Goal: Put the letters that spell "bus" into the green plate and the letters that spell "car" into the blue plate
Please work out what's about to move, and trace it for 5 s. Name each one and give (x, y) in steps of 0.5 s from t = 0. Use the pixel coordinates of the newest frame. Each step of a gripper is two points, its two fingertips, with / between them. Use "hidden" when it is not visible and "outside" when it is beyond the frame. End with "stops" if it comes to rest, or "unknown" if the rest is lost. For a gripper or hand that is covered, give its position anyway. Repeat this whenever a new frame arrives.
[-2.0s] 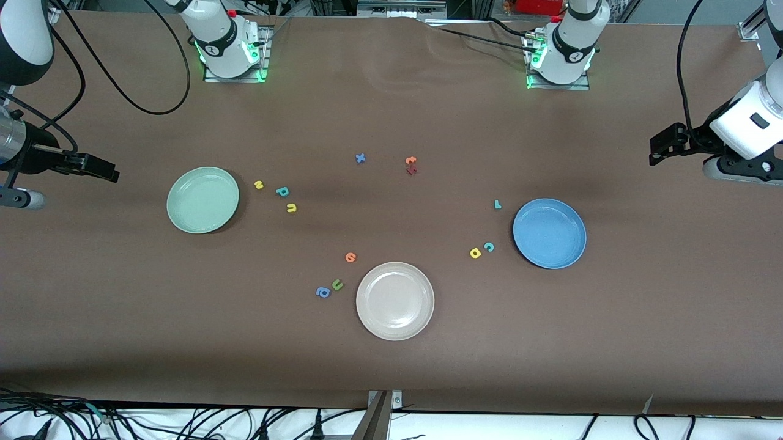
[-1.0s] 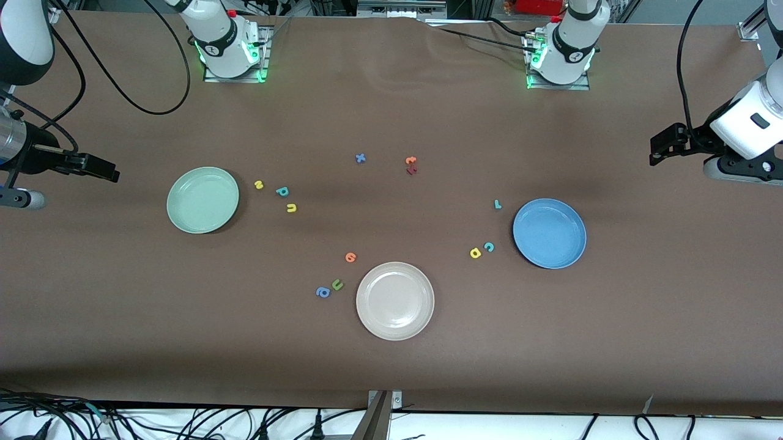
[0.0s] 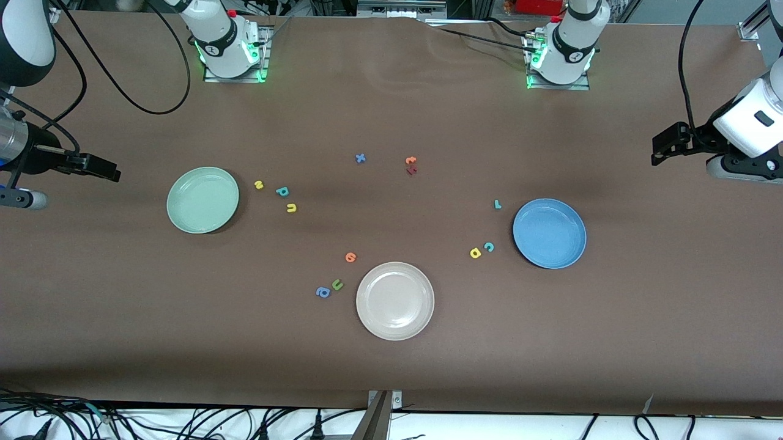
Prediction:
robot's left gripper: (654, 160)/(704, 166) (654, 160)/(704, 166) (654, 160)/(704, 166) (653, 158)/(703, 164) (653, 158)/(703, 163) (649, 155)/(699, 161) (645, 158)/(694, 164) (599, 180)/(642, 189) (528, 209)/(566, 211) (506, 208)/(538, 207) (495, 204)/(521, 201)
robot's right gripper: (74, 171)/(118, 177) (76, 170)/(119, 177) (77, 170)/(120, 177) (77, 170)/(120, 177) (79, 171)/(122, 177) (79, 171)/(122, 177) (88, 169)/(130, 178) (168, 166)/(205, 181) (224, 175)/(255, 189) (244, 171)/(267, 190) (246, 175)/(263, 197)

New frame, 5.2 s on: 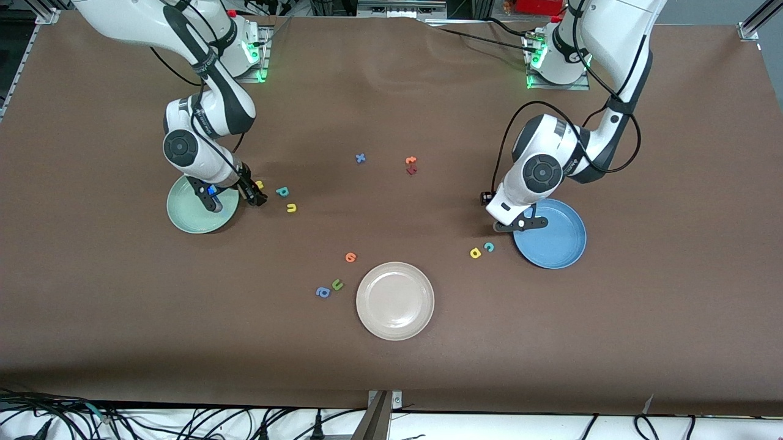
yellow letter s: (258, 185) (258, 185) (258, 185) (258, 185) (254, 184) (232, 184) (194, 188) (200, 192) stops
robot's left gripper: (489, 201)/(514, 199) (487, 208)/(507, 206) (489, 208)/(501, 207) (491, 206)/(501, 205) (494, 204)/(499, 203) (503, 208)/(510, 208) (547, 227)/(554, 228) (547, 237)/(563, 238) (505, 234)/(538, 243) (482, 238)/(508, 254) (485, 243)/(499, 253)
robot's right gripper: (249, 174)/(265, 198) (252, 174)/(266, 198) (256, 177)/(266, 197) (259, 181)/(264, 191) (259, 180)/(264, 188) (221, 173)/(228, 182) (190, 183)/(199, 189) (194, 185)/(208, 196) (200, 171)/(224, 191) (254, 172)/(272, 196) (281, 179)/(297, 202)

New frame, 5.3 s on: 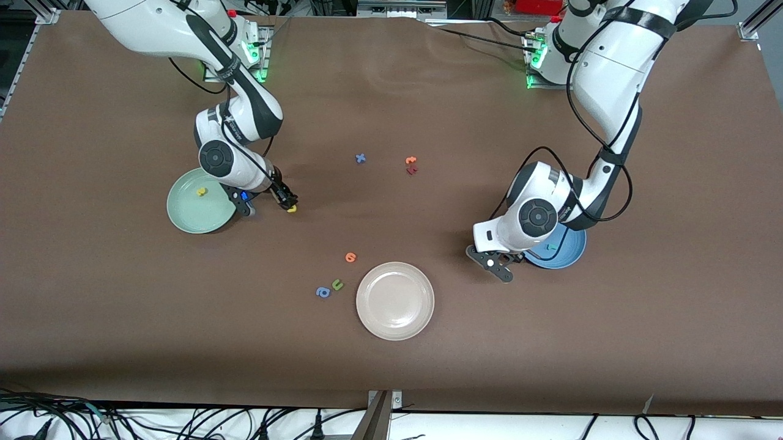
teal letter b: hidden (283, 191) (283, 191) (269, 189) (251, 187) (234, 186) (217, 187) (212, 187) hidden hidden (212, 187)
yellow letter a: hidden (475, 253) (475, 253) (475, 253) (475, 253) (477, 254) (482, 256) (530, 256) (556, 255) stops
robot's left gripper: (488, 245)/(495, 251) (513, 249)/(521, 254) (549, 251)/(569, 266) (502, 236)/(528, 258) (467, 235)/(486, 258) (469, 242)/(485, 262) (473, 252)/(479, 259) (522, 247)/(530, 254) (541, 227)/(562, 246) (559, 186)/(597, 209) (610, 151)/(661, 165)
robot's right gripper: (278, 175)/(294, 197) (276, 180)/(288, 195) (277, 183)/(288, 198) (280, 186)/(288, 197) (277, 186)/(282, 193) (210, 176)/(217, 183) (205, 183)/(213, 189) (195, 174)/(217, 191) (220, 176)/(241, 201) (269, 193)/(283, 220) (290, 196)/(303, 220)

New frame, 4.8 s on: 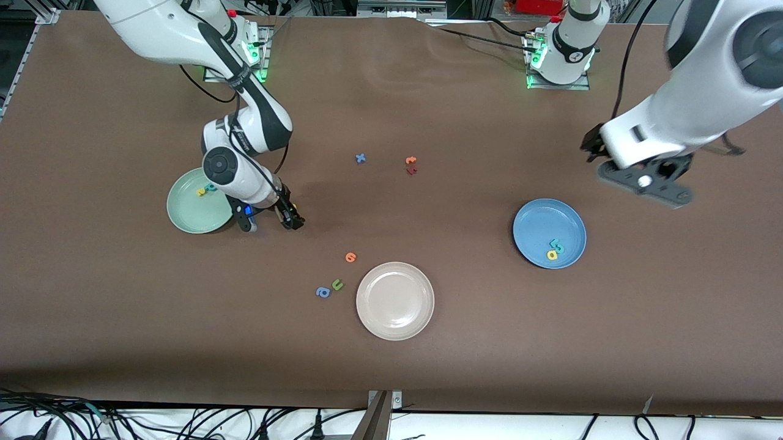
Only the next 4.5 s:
yellow letter u: hidden hidden hidden (291, 208) (288, 206) (258, 200) (222, 195) (211, 195) (204, 196) (204, 196)
robot's left gripper: (593, 158)/(641, 175) (623, 169)/(671, 179) (625, 164)/(672, 166) (627, 152)/(676, 156) (628, 146)/(675, 150) (626, 141)/(673, 145) stops
robot's right gripper: (289, 195)/(302, 220) (291, 196)/(302, 217) (290, 199)/(300, 217) (290, 201)/(297, 214) (290, 203)/(295, 212) (258, 195)/(263, 202) (202, 185)/(210, 192) (188, 179)/(211, 198) (146, 168)/(179, 187) (94, 164)/(135, 178)

